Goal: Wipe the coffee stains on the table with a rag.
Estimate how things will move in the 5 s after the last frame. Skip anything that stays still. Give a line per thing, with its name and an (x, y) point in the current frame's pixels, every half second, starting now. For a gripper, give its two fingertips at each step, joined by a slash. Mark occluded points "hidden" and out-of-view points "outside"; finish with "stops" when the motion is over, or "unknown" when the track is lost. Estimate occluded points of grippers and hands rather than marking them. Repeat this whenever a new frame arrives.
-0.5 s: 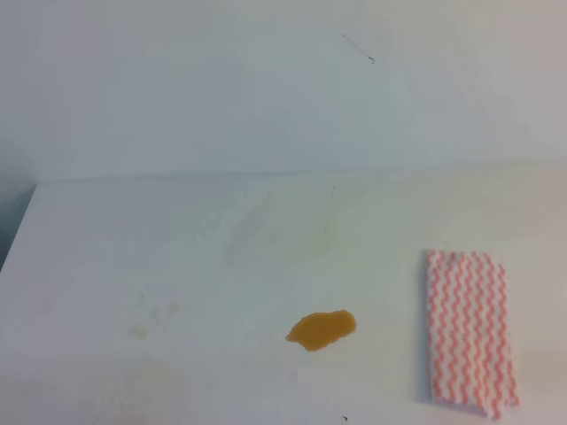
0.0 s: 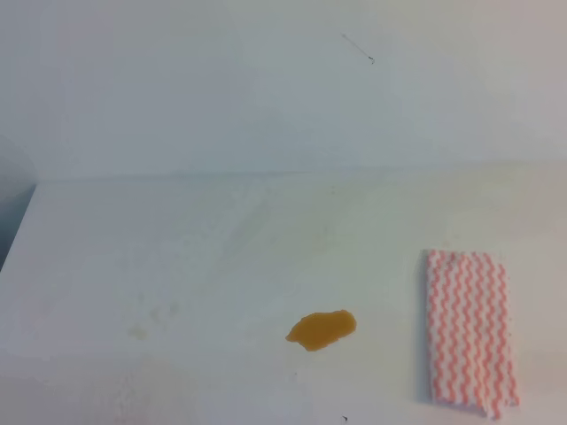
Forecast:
pink and white zigzag rag: (470, 332) (470, 332) (470, 332) (470, 332) (470, 332) (470, 332) (470, 332) (470, 334) (424, 315) (363, 323) (303, 322)
robot's right gripper: outside outside outside outside outside outside (526, 205)/(546, 190) (436, 297)/(475, 266) (420, 301)/(432, 294) (352, 277)/(352, 277) (295, 306)/(296, 305)

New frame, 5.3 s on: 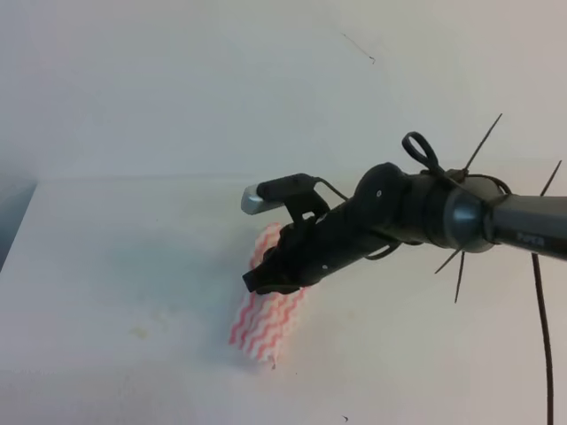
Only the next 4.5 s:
pink and white zigzag rag: (270, 294) (366, 243) (398, 309) (406, 332) stops
robot's right gripper: (277, 260)/(279, 260) (352, 189)/(353, 188) (422, 208)/(450, 192) (455, 160)/(476, 147) outside outside outside outside outside outside

